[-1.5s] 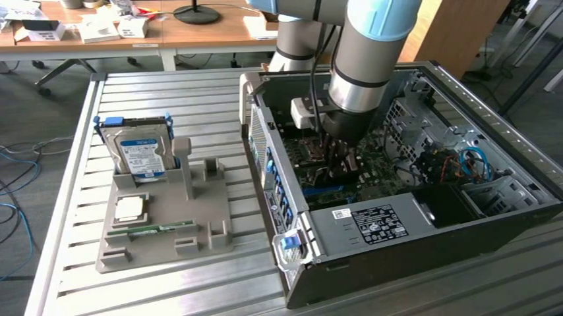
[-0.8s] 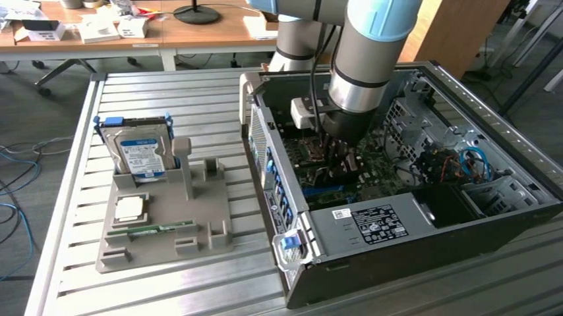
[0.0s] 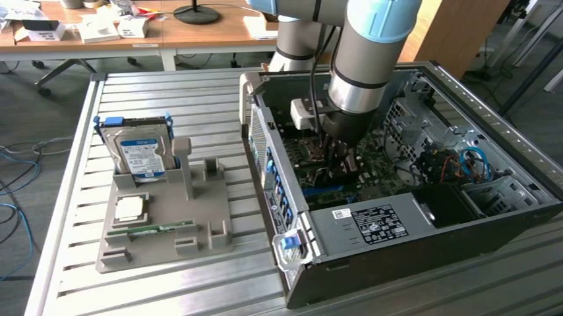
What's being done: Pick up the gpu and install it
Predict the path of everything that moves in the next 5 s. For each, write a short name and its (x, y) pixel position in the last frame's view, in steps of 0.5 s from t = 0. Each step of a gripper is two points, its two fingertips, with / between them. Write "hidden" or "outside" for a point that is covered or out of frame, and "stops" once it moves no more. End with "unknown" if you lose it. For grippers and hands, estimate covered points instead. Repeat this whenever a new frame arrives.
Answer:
gripper: (327, 172)/(330, 179) (327, 172)/(330, 179) (327, 172)/(330, 179) (327, 172)/(330, 179) (326, 169)/(331, 181) (326, 169)/(331, 181) (327, 166)/(332, 178) (329, 159)/(335, 172) (331, 151)/(337, 164) (334, 144)/(340, 157) (336, 137)/(342, 149)

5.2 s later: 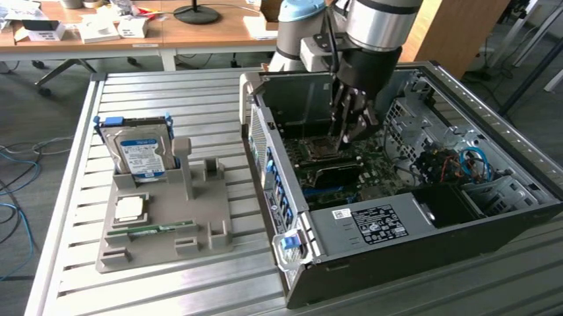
gripper: (337, 134)/(343, 147) (339, 127)/(345, 140) (341, 120)/(348, 133) (341, 119)/(348, 132) (341, 119)/(348, 132) (341, 119)/(348, 132) (343, 122)/(347, 129) (345, 125)/(345, 126) (344, 126)/(345, 126) (343, 130)/(343, 130) (342, 134)/(342, 134)

